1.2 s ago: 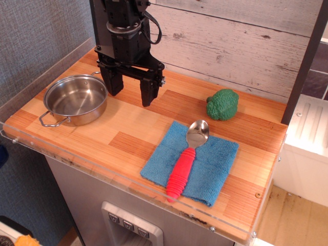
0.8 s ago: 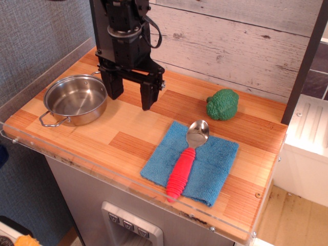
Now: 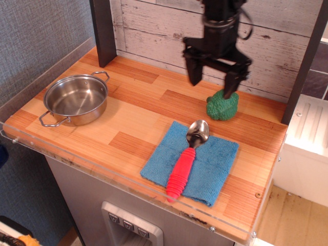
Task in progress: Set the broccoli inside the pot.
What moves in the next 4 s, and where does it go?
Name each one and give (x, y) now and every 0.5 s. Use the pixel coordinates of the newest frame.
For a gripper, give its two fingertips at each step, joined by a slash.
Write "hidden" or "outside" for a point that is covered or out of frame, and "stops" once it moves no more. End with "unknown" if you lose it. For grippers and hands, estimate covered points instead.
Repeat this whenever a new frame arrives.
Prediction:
green toy broccoli: (222, 105) (222, 105) (221, 104) (206, 92) (183, 74) (86, 77) (66, 80) (74, 88) (86, 96)
black robot gripper: (195, 84)/(227, 97) (205, 92)/(237, 105) (203, 106)/(231, 118) (191, 99)/(215, 109) (170, 83)/(193, 91) (73, 86)/(99, 93) (53, 90)/(79, 97) (52, 88)/(81, 96) (55, 86)/(87, 94)

